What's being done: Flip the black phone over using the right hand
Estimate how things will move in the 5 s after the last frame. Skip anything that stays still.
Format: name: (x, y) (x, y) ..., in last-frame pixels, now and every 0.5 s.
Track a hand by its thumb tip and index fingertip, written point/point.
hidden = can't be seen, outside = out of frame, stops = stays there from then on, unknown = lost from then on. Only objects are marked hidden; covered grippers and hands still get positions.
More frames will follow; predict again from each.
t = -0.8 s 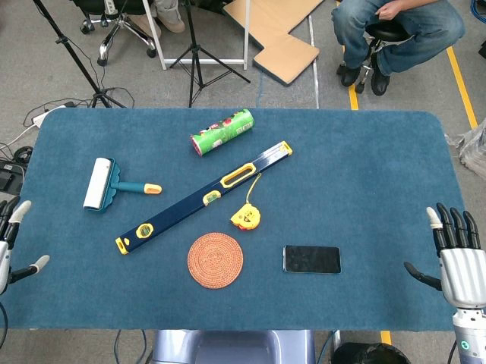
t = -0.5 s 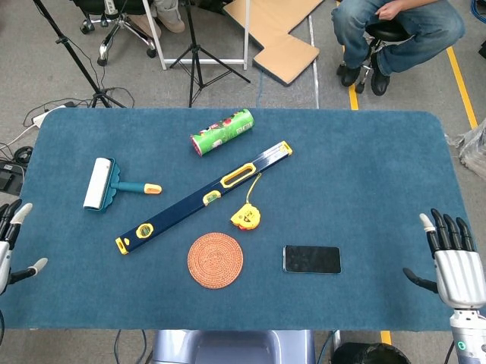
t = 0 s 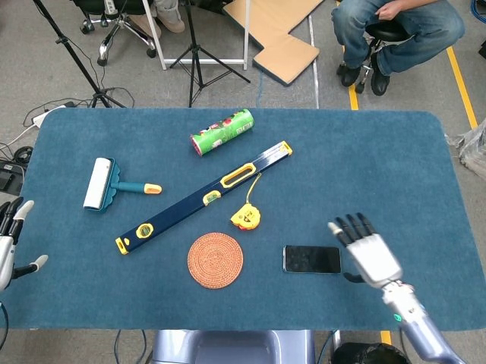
black phone with light blue back: (312, 259) (312, 259) (312, 259) (313, 261) (312, 260) (305, 251) (295, 237) (294, 227) (292, 234) (300, 233) (304, 234)
right robot hand: (345, 275)/(330, 224) (289, 278)/(264, 243) (292, 275)/(272, 244) (303, 277)/(284, 245) (304, 276)/(286, 244) (296, 268)/(283, 232) (287, 254)/(280, 214) (290, 233)/(292, 197) (293, 231)/(295, 204) (307, 226)/(308, 202) (333, 218)/(338, 189)

